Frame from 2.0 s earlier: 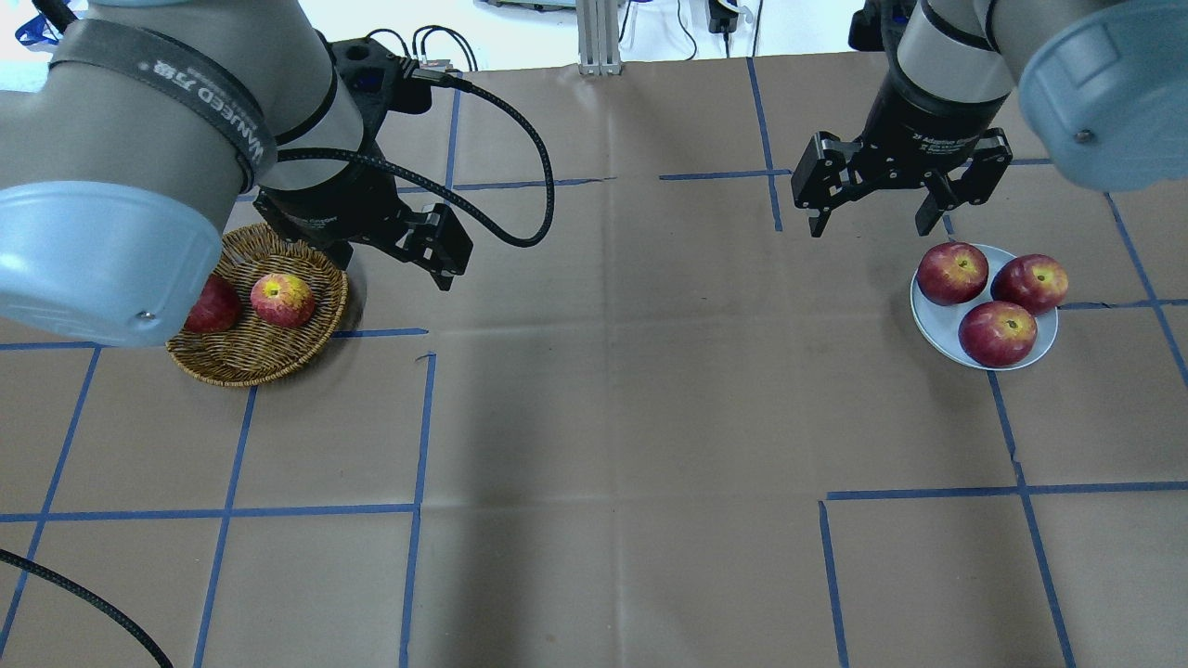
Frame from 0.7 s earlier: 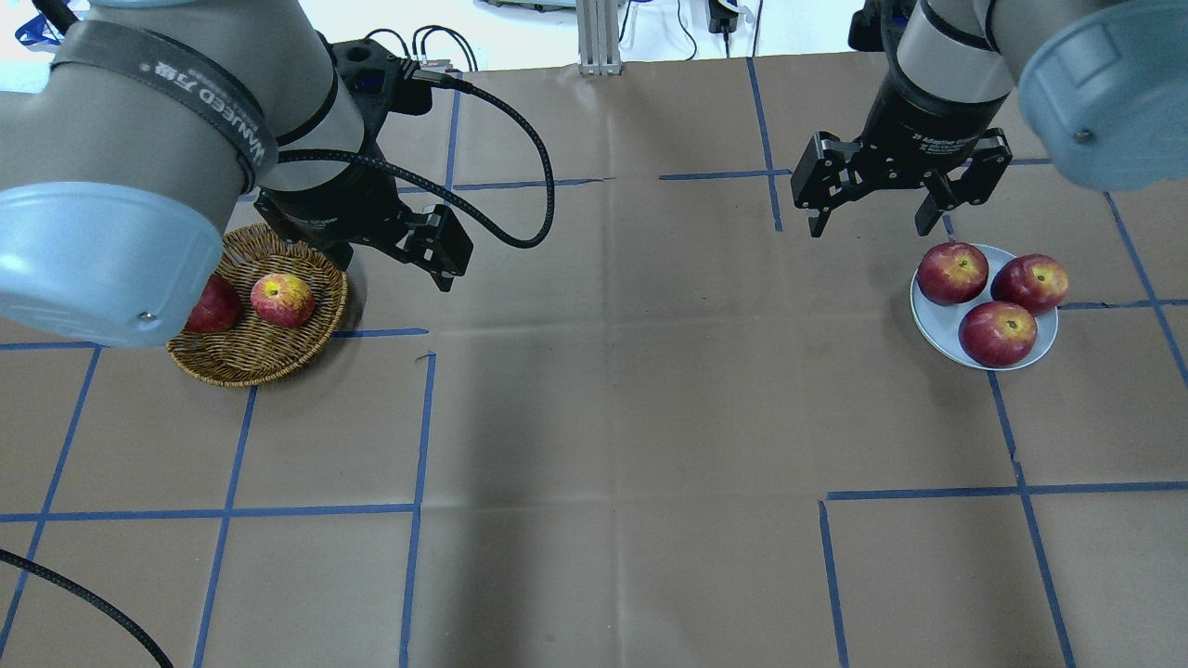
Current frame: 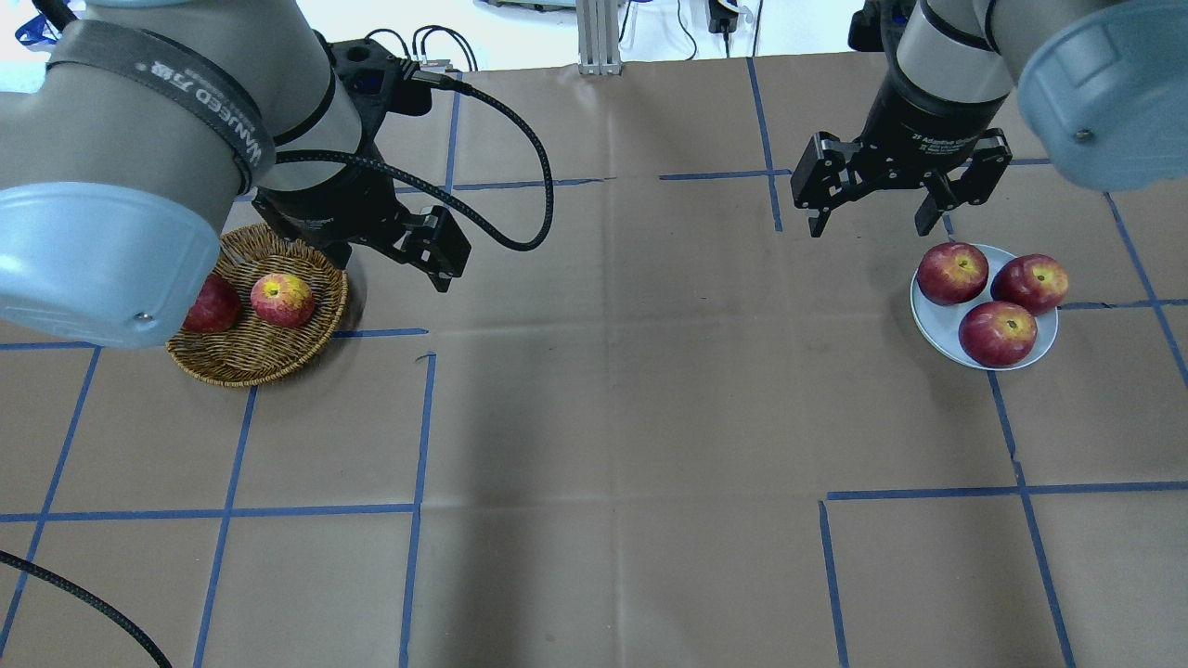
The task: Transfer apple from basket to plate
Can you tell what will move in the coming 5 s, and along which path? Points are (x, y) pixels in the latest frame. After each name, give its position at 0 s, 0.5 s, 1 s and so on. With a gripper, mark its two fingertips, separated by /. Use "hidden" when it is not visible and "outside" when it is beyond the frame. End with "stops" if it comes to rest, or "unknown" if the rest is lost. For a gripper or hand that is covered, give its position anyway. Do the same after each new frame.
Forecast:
red-yellow apple: (282, 299) (282, 299) (282, 299) (282, 299) (282, 299) (283, 301) (285, 298) (348, 274) (477, 264) (590, 287) (608, 303)
robot's left gripper: (349, 260)/(441, 280) (280, 255)/(361, 279) (224, 310)/(296, 320) (236, 284)/(299, 296) (251, 273)/(310, 284) (262, 290)/(319, 300) (275, 294)/(315, 302) (310, 260)/(346, 266) (470, 262)/(510, 261) (574, 284)/(612, 284) (590, 299)/(627, 300)

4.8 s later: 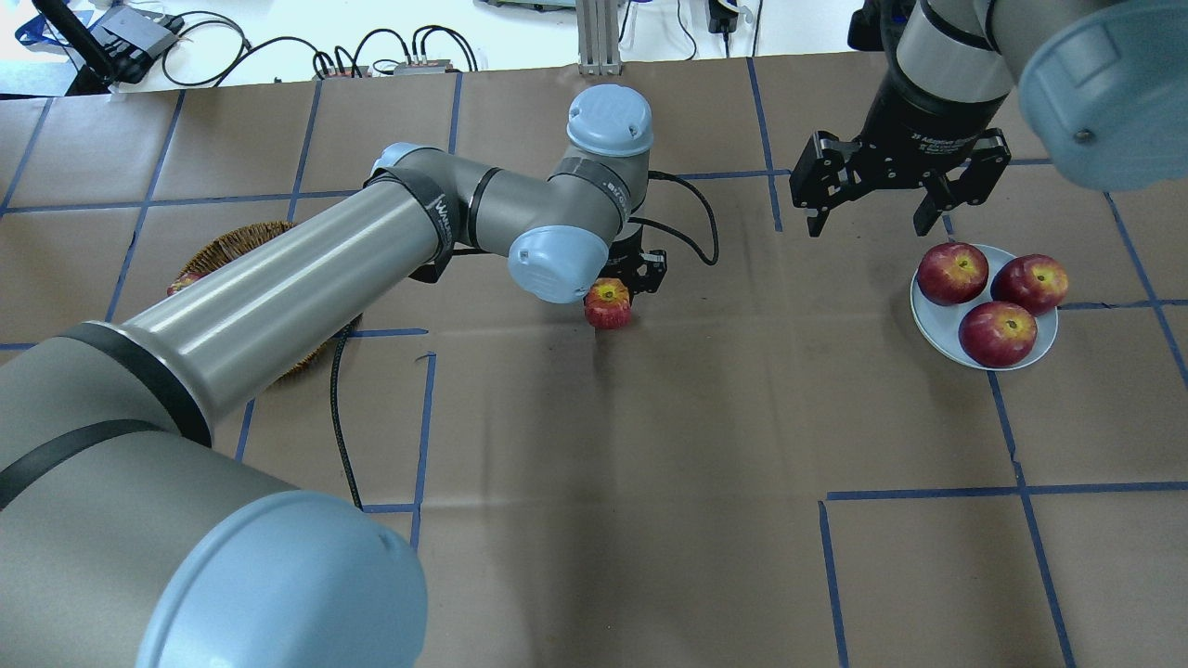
robot's left gripper: (587, 298)/(624, 299) (590, 299)/(629, 300) (576, 276)/(642, 278) (492, 203)/(569, 210) (321, 194)/(420, 208) (266, 279)/(370, 292) (239, 286)/(344, 295) (230, 297)/(336, 305) (230, 279)/(335, 286) stops
robot's right gripper: (817, 228)/(914, 227) (817, 228)/(914, 227) (816, 227)/(914, 227) (817, 227)/(914, 226) (817, 225)/(916, 225) (814, 218)/(912, 218) (763, 211)/(857, 216) (636, 208)/(718, 216) (573, 241)/(641, 248) (576, 280)/(640, 286) (584, 302)/(646, 307)

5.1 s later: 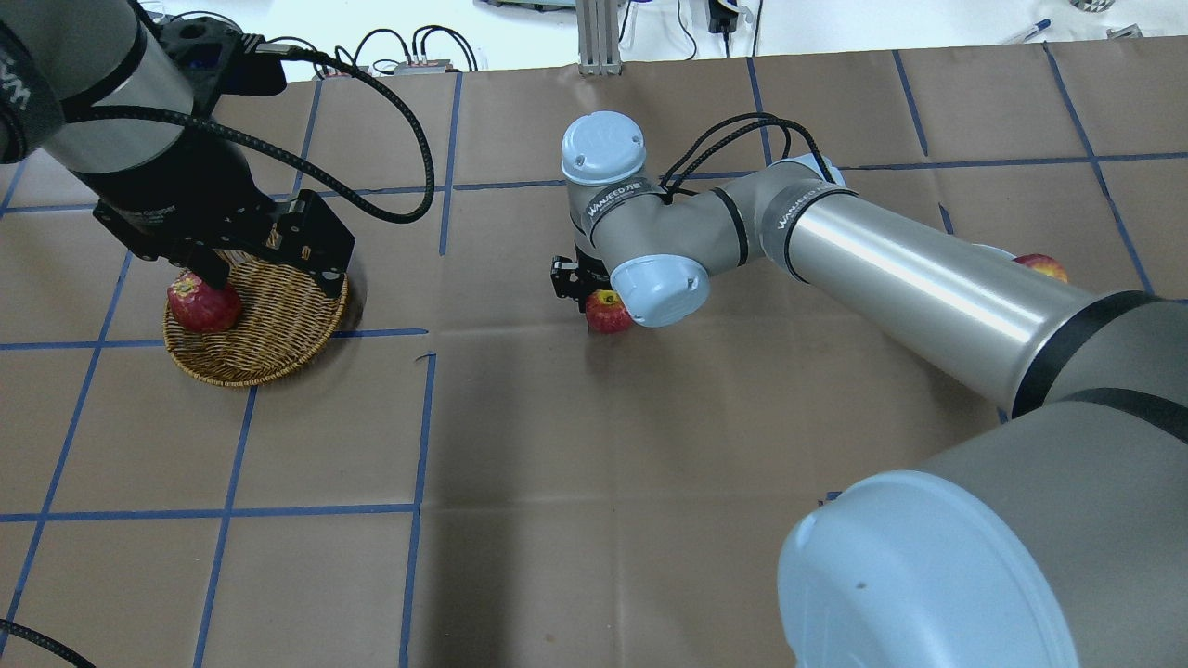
red-yellow apple: (611, 306) (672, 256) (735, 205) (961, 185) (1031, 234) (1030, 264) (1020, 269) (1013, 272) stops
robot's right gripper: (586, 302)/(645, 307) (603, 270)/(642, 274) (713, 208)/(758, 209) (924, 185)/(971, 182) (1013, 238)/(1056, 232) (997, 267)/(1038, 261) (990, 272)/(1030, 266) (990, 256)/(1060, 245) (986, 210)/(1062, 198) (895, 192)/(983, 186) (833, 224)/(930, 218)

